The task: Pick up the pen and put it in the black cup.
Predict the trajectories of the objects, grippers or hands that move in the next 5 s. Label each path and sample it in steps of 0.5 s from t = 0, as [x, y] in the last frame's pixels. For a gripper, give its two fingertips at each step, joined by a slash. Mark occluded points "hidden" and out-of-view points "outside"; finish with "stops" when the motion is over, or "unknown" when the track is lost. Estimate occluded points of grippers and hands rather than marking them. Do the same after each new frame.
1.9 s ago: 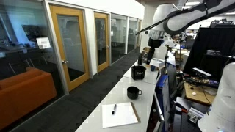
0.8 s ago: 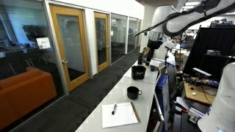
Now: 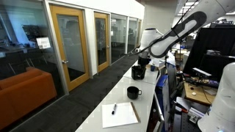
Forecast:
gripper: [142, 72]/[139, 78] [145, 77]/[140, 83] [143, 78]/[139, 83] [134, 83]/[129, 89] [131, 83]/[127, 89] [131, 84]/[127, 91] [130, 88]/[125, 95] [130, 95]/[125, 102] [127, 97]/[121, 103] [125, 97]/[119, 102] [115, 102]/[107, 108]

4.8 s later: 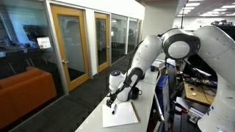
gripper: [117, 101]/[110, 107] [114, 101]/[107, 106] [114, 101]/[107, 107] [114, 101]/[105, 105] [119, 103]/[110, 106] [122, 104]/[113, 108] [123, 104]/[115, 107] [121, 106]/[113, 108] [116, 108]/[114, 109] [117, 105]/[115, 105] [112, 96]/[111, 97]

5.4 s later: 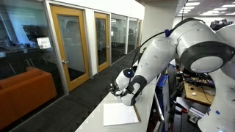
gripper: [115, 91]/[113, 91] [121, 86]/[119, 87] [127, 84]/[126, 84] [133, 83]/[131, 83] [136, 84]/[134, 84] [135, 88]/[134, 89] [135, 86]/[133, 86] [135, 86]/[132, 87] [133, 87]/[126, 90] [123, 89]/[115, 93] [127, 93]/[120, 98]

